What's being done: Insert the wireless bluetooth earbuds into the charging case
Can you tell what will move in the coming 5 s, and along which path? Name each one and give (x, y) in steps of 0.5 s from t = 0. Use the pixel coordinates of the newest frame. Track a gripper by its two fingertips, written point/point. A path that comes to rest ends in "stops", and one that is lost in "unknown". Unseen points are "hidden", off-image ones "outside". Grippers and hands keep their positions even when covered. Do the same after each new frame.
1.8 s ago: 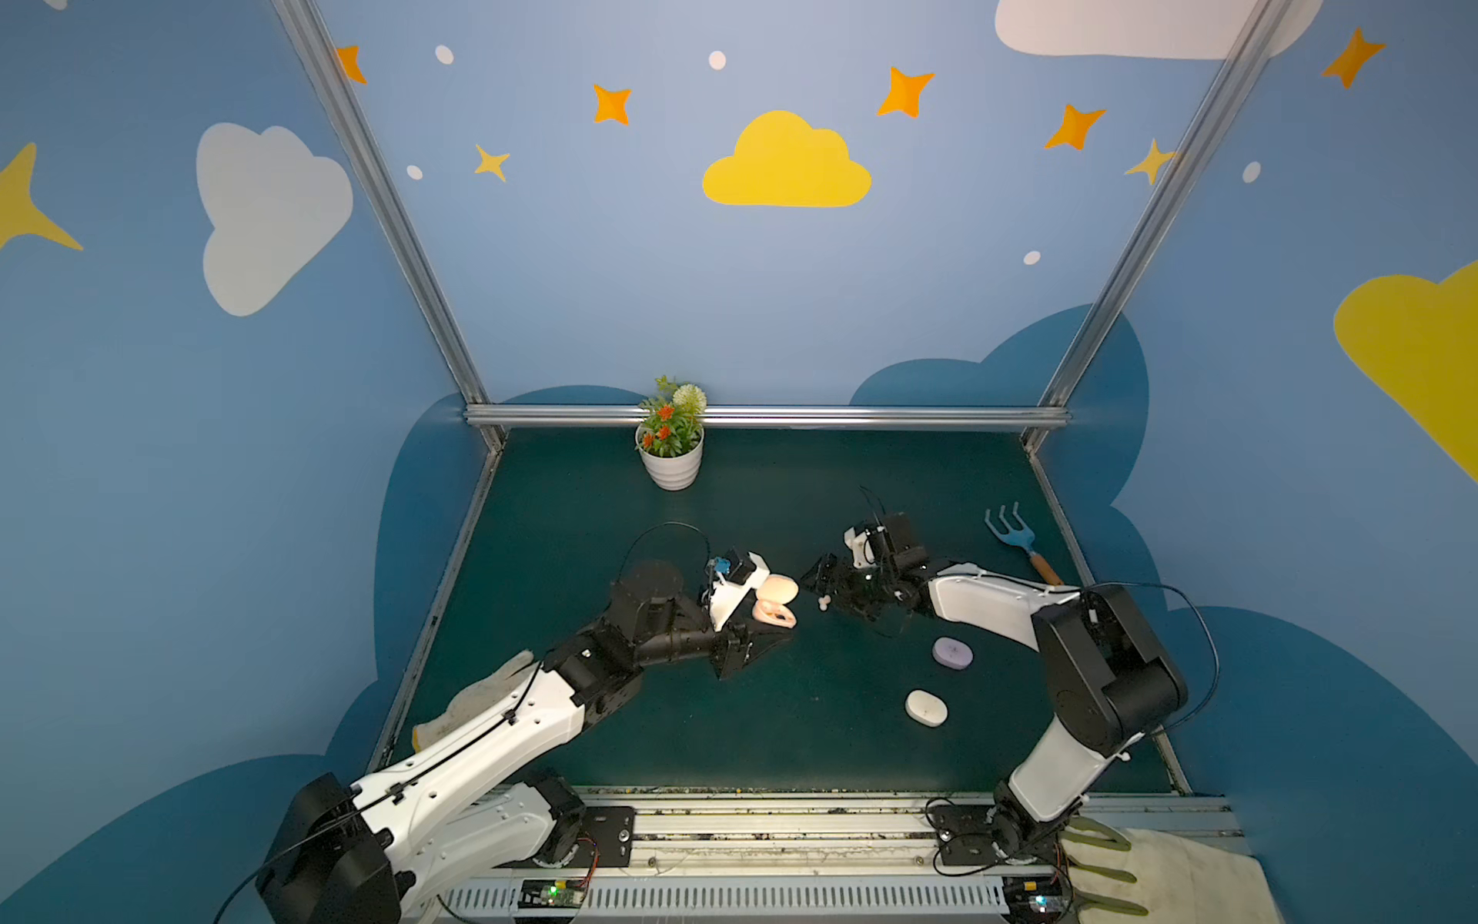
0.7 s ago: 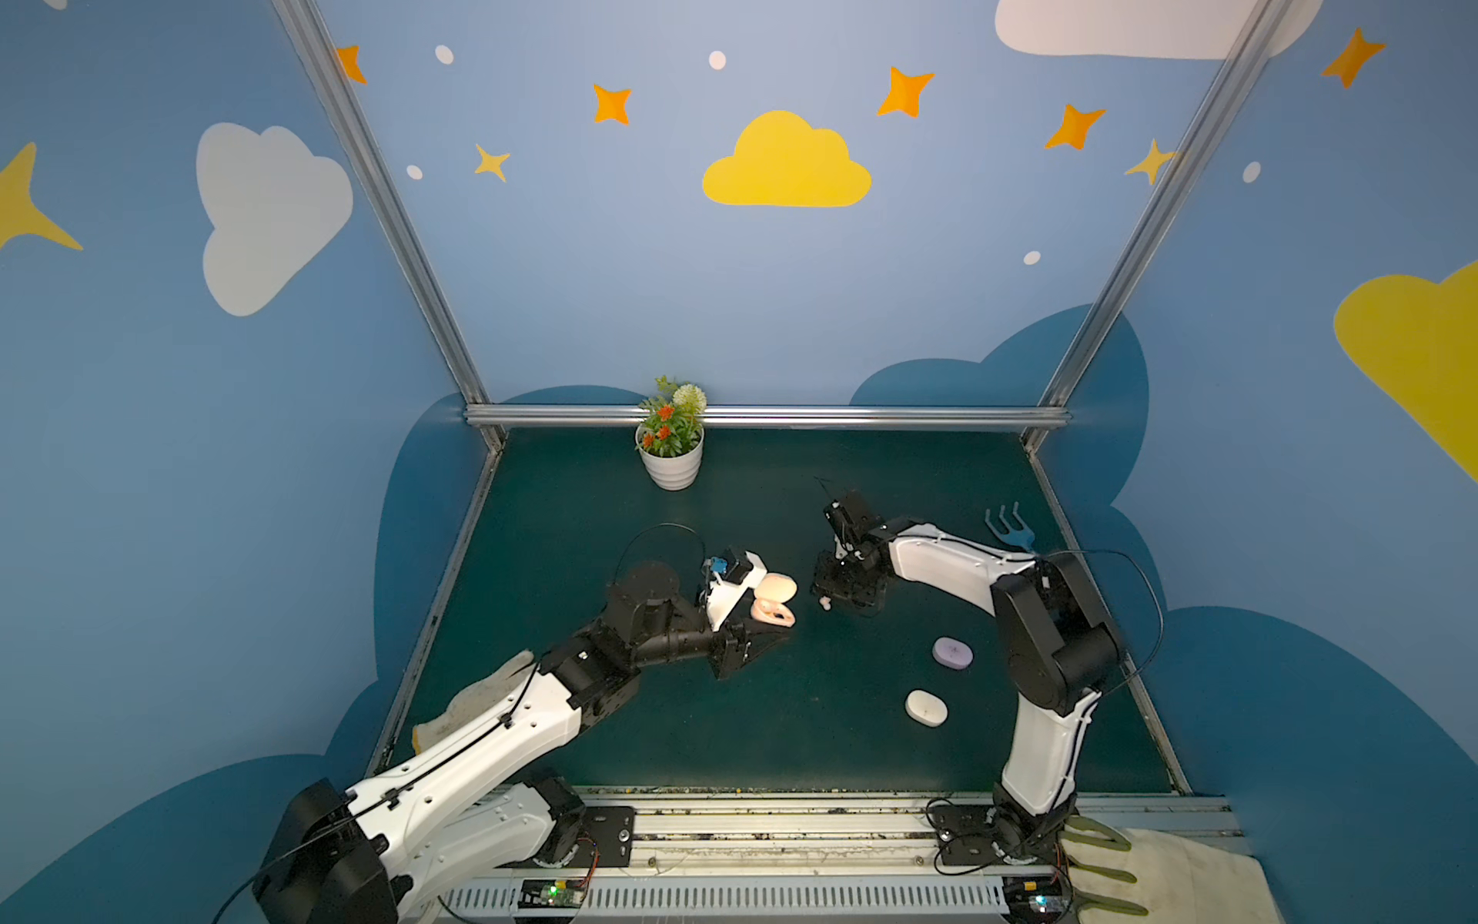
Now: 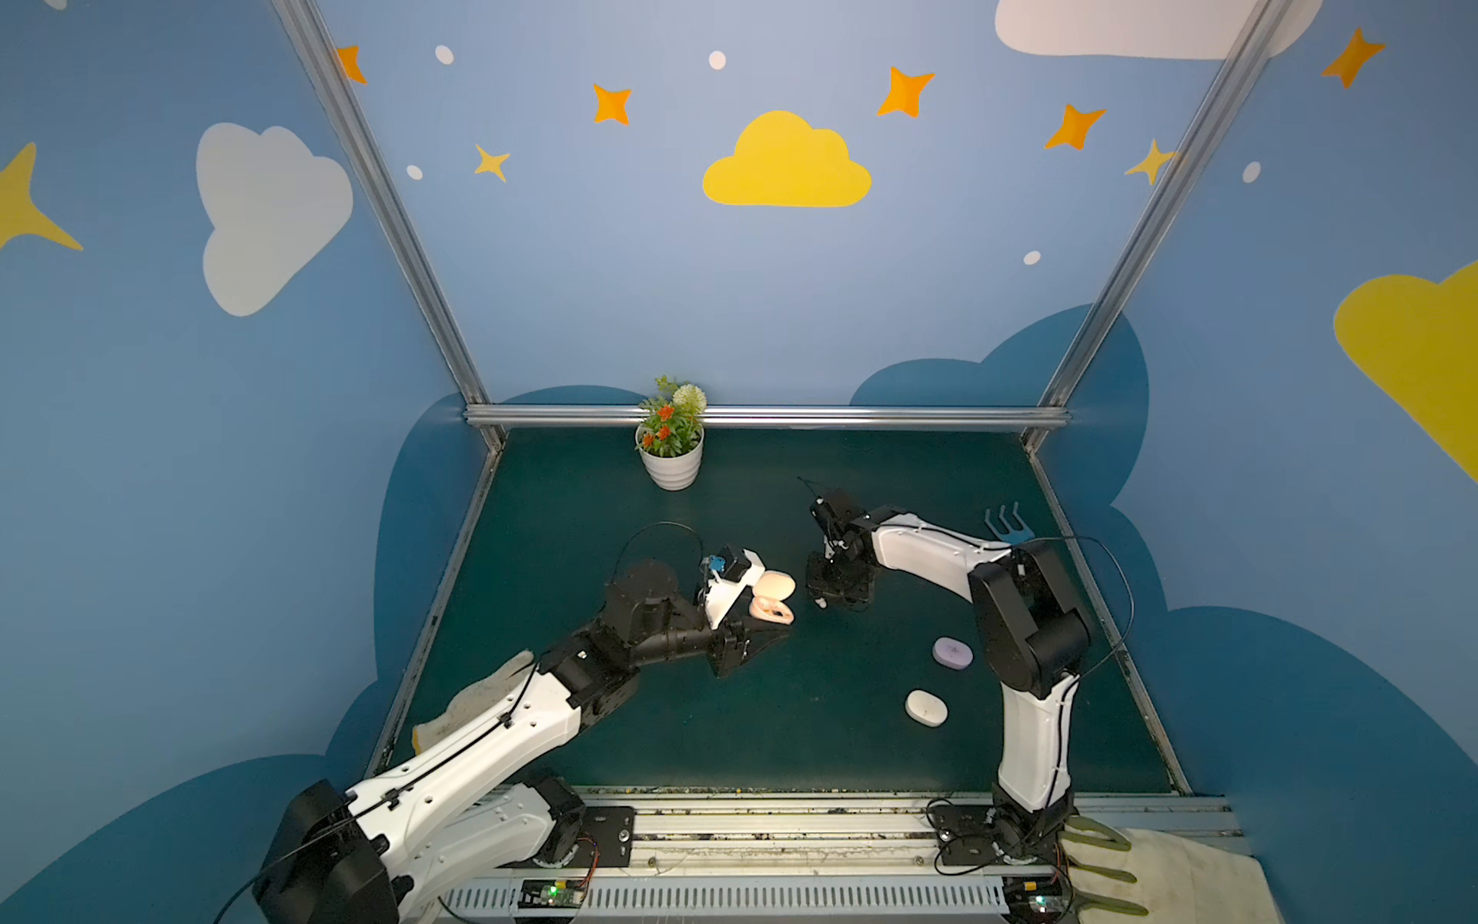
pink charging case: (771, 598) (770, 597) (769, 596) (769, 596) (775, 596) (792, 592) (817, 583) (830, 578) stops
small pink earbud: (822, 603) (823, 603) (824, 603) (827, 605) (830, 594) (849, 587) (859, 588) (848, 591) (838, 591) stops
left gripper: (771, 605)/(787, 631) (770, 604)/(786, 629) (769, 603)/(785, 628) (769, 603)/(785, 628) (777, 603)/(793, 628) (793, 599)/(809, 625) (815, 591)/(832, 616) (825, 588)/(844, 613) stops
right gripper: (822, 608)/(811, 589) (823, 606)/(809, 589) (825, 605)/(809, 589) (829, 608)/(817, 598) (831, 596)/(824, 586) (847, 586)/(843, 575) (856, 585)/(852, 573) (848, 586)/(844, 575) stops

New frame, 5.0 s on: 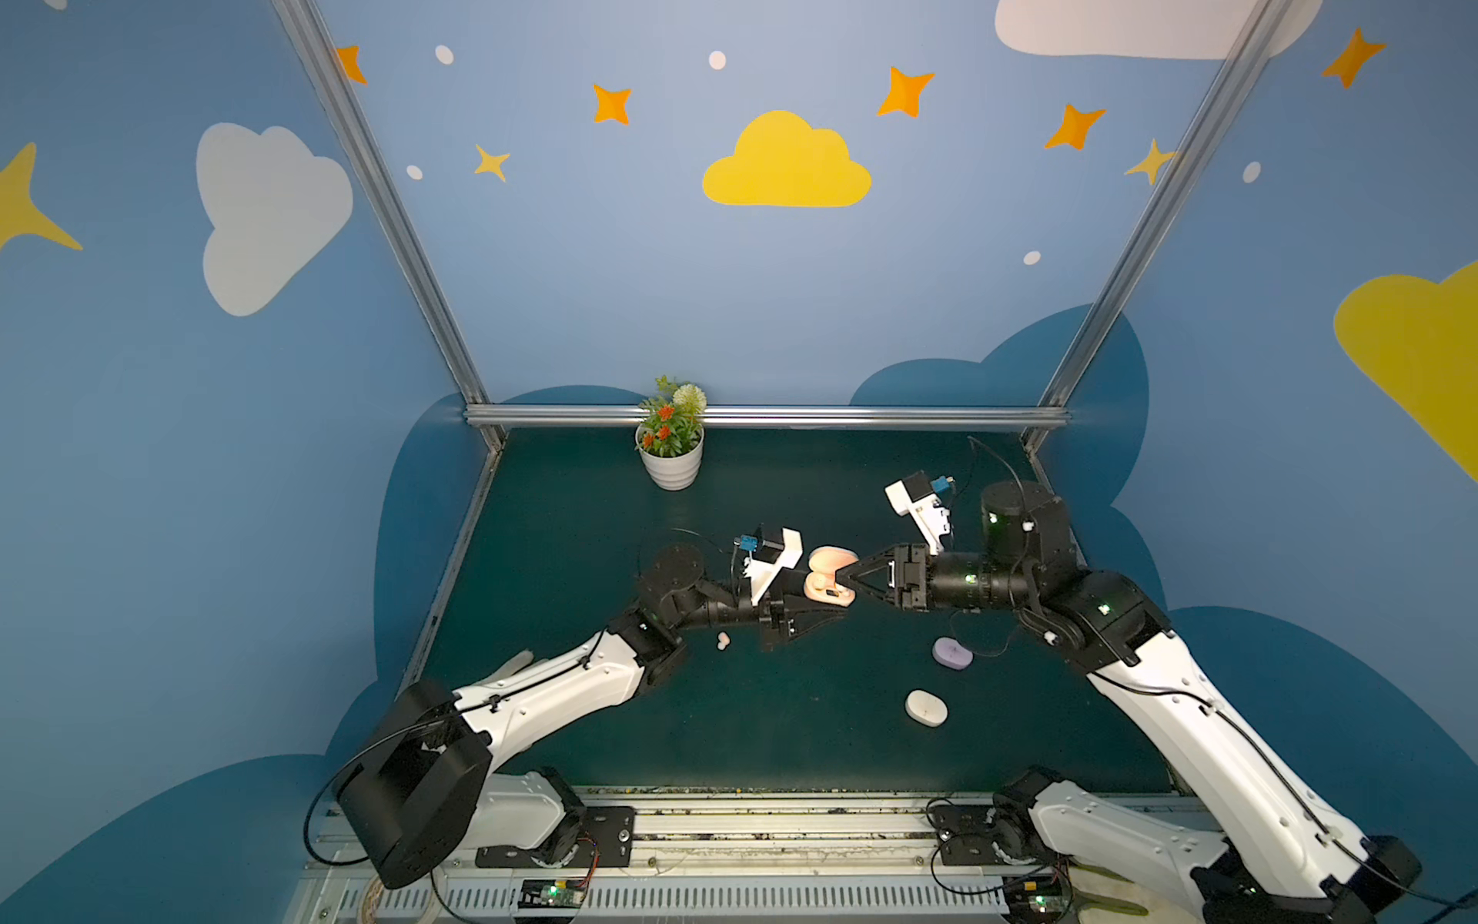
pink charging case: (831, 577) (830, 580) (829, 582) (830, 585) (831, 588) (831, 590) (828, 588) (824, 583) (803, 568) (737, 537) (672, 511)
small pink earbud: (836, 591) (836, 591) (836, 591) (836, 591) hidden hidden (831, 591) (830, 591) (811, 579) (747, 548) (684, 521)
left gripper: (827, 587)/(845, 612) (827, 587)/(845, 612) (827, 587)/(845, 612) (827, 588)/(846, 613) (827, 589)/(847, 614) (827, 590)/(846, 616) (823, 590)/(842, 615) (821, 589)/(839, 616) (802, 578)/(821, 602) (736, 548)/(758, 566) (671, 521)/(696, 535)
right gripper: (845, 587)/(838, 573) (848, 588)/(838, 571) (850, 589)/(838, 568) (852, 585)/(840, 565) (853, 592)/(844, 574) (850, 608)/(845, 596) (848, 596)/(844, 582) (845, 585)/(839, 571) (843, 583)/(835, 566) (793, 612)/(787, 594) (726, 643)/(723, 625)

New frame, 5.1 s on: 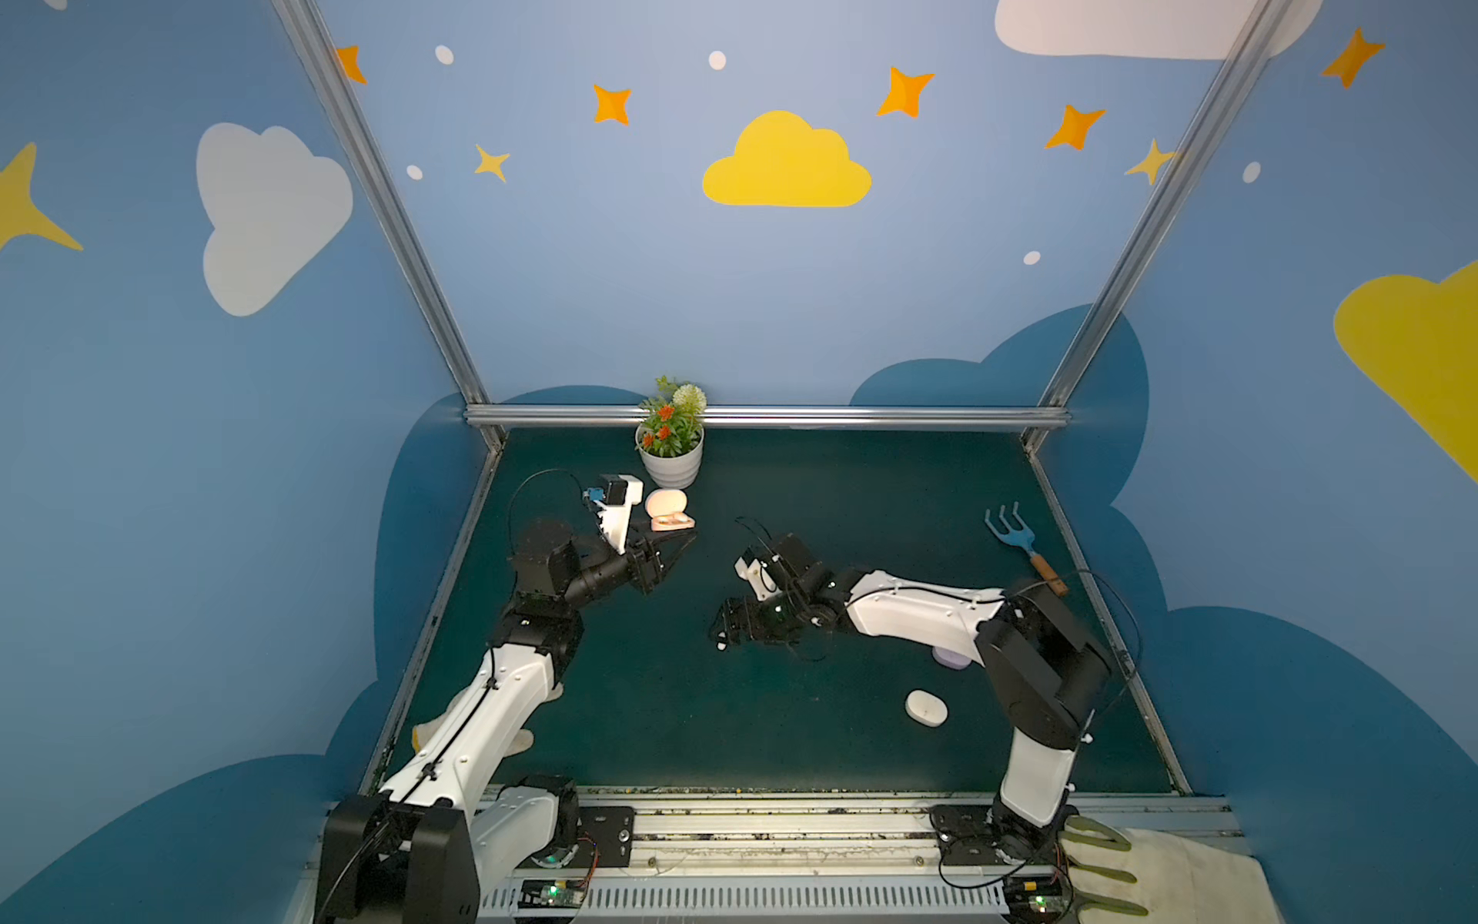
right gripper: (716, 642)/(711, 621) (704, 638)/(695, 619) (700, 640)/(691, 623) (693, 635)/(683, 622) (693, 633)/(682, 620) (704, 645)/(695, 629) (695, 637)/(685, 625) (687, 630)/(676, 618) (699, 638)/(685, 626) stops

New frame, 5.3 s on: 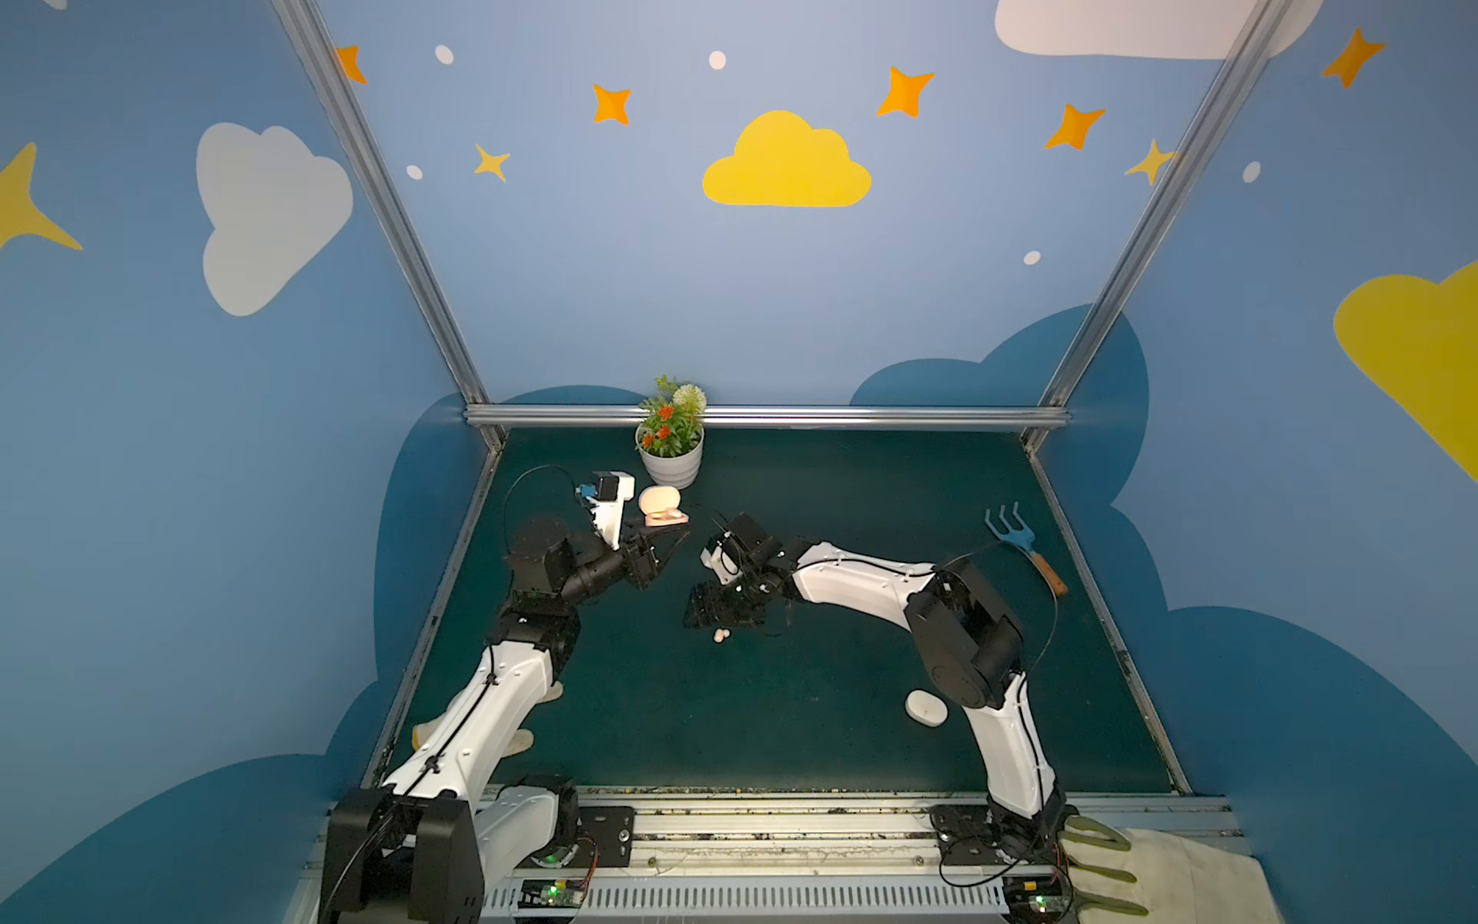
right gripper: (697, 628)/(684, 619) (704, 644)/(691, 633) (711, 656)/(695, 644) (714, 654)/(697, 642) (702, 651)/(686, 642) (710, 666)/(691, 657) (716, 669)/(697, 662) (723, 665)/(705, 658) (727, 667)/(708, 662) stops

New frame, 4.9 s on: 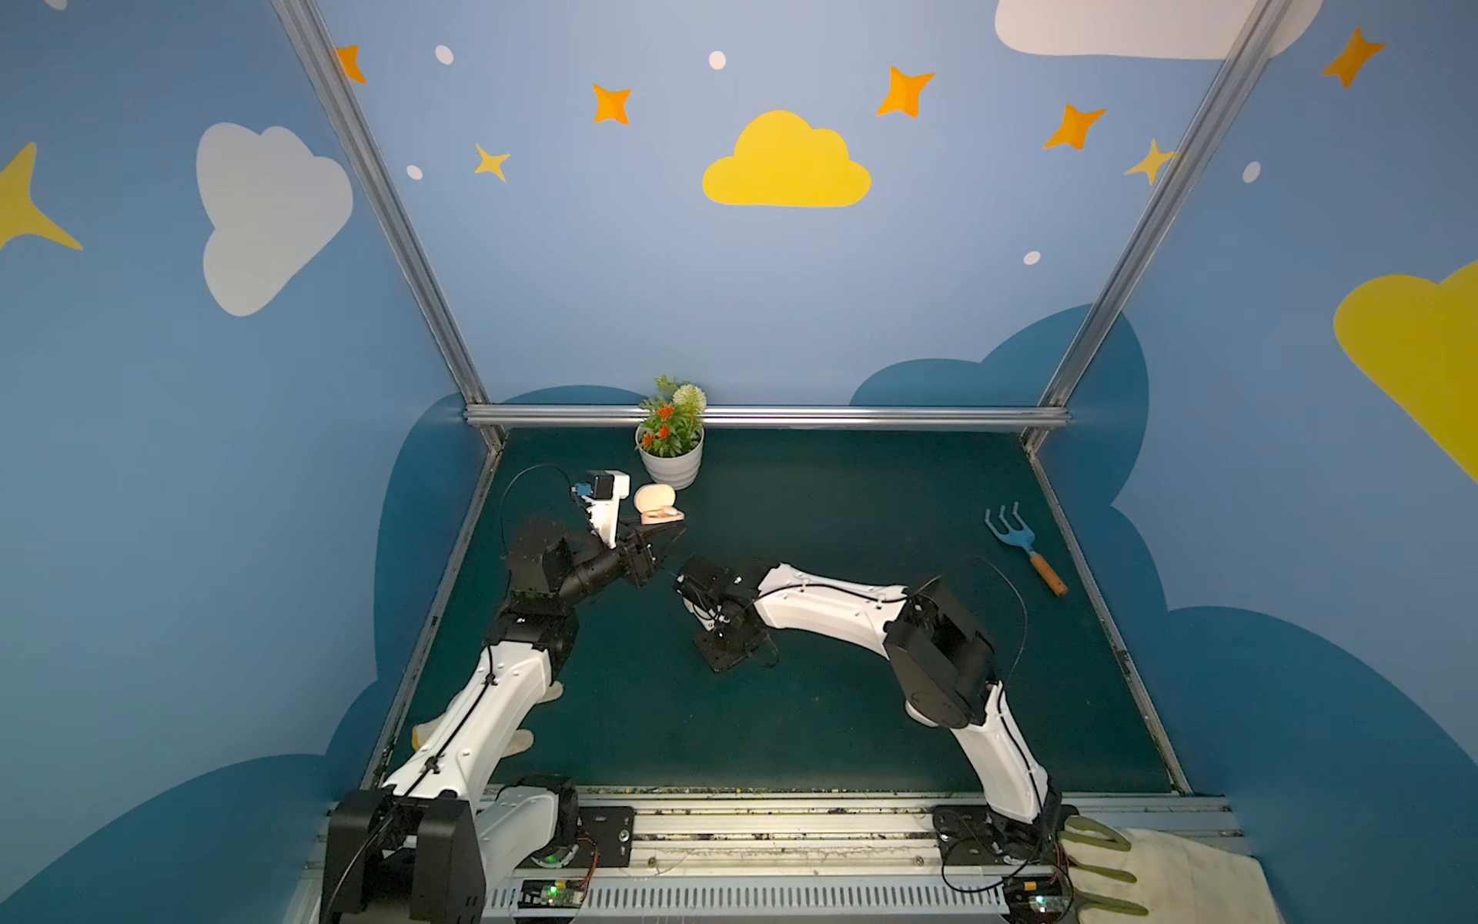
pink charging case: (658, 504) (658, 504) (670, 511) (720, 531) (776, 552) stops
small pink earbud: (670, 513) (670, 513) (682, 521) (731, 541) (785, 564) (799, 564) hidden hidden hidden hidden hidden
left gripper: (658, 513)/(686, 524) (658, 513)/(686, 524) (670, 521)/(695, 535) (720, 541)/(741, 559) (776, 564)/(794, 585) (787, 563)/(808, 585) stops
right gripper: (727, 670)/(711, 668) (725, 672)/(714, 670) (773, 643)/(759, 640) (798, 593)/(790, 586) (802, 551)/(799, 540) (783, 545)/(781, 535) (776, 545)/(774, 535) (773, 548)/(770, 537) (776, 545)/(772, 533) (785, 538)/(777, 524) (793, 530)/(782, 515)

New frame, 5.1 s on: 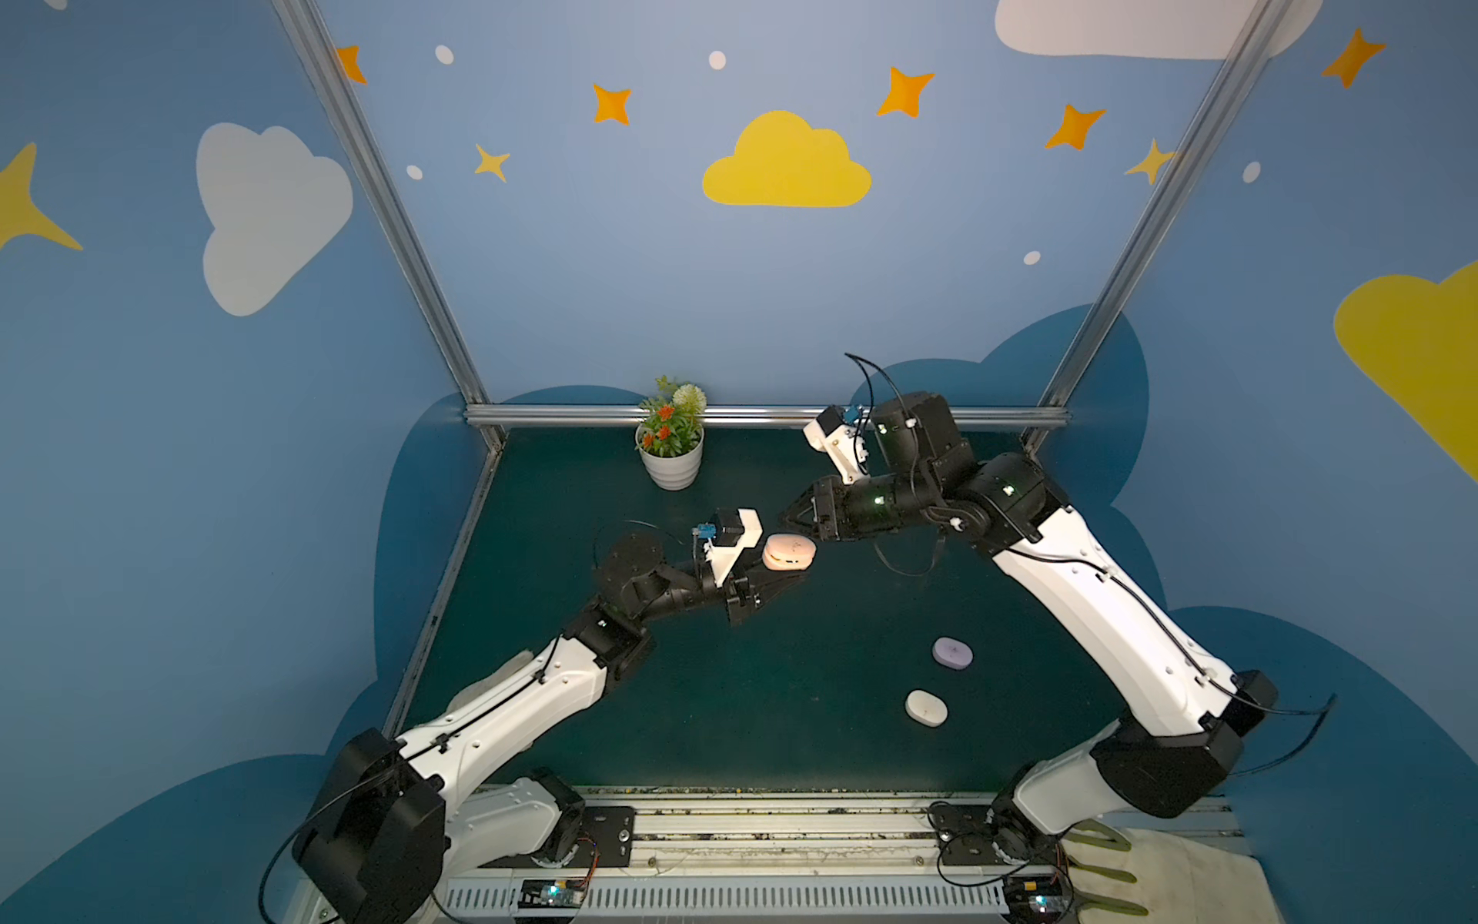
pink charging case: (787, 552) (790, 555) (790, 551) (790, 550) (829, 552) (881, 595) (890, 621) (888, 641) stops
left gripper: (783, 557)/(804, 577) (782, 556)/(803, 577) (781, 555)/(802, 576) (779, 549)/(801, 577) (771, 583)/(794, 589) (756, 601)/(776, 597) (747, 599)/(765, 593) (740, 593)/(758, 587) (710, 584)/(727, 578) (666, 571)/(681, 567) (631, 561)/(644, 559)
right gripper: (794, 529)/(783, 513) (793, 551)/(781, 529) (784, 565)/(771, 537) (781, 569)/(768, 541) (818, 570)/(808, 544) (869, 611)/(860, 590) (879, 637)/(870, 613) (878, 655)/(869, 629) (891, 647)/(885, 619) (913, 621)/(913, 591) (931, 601)/(935, 568)

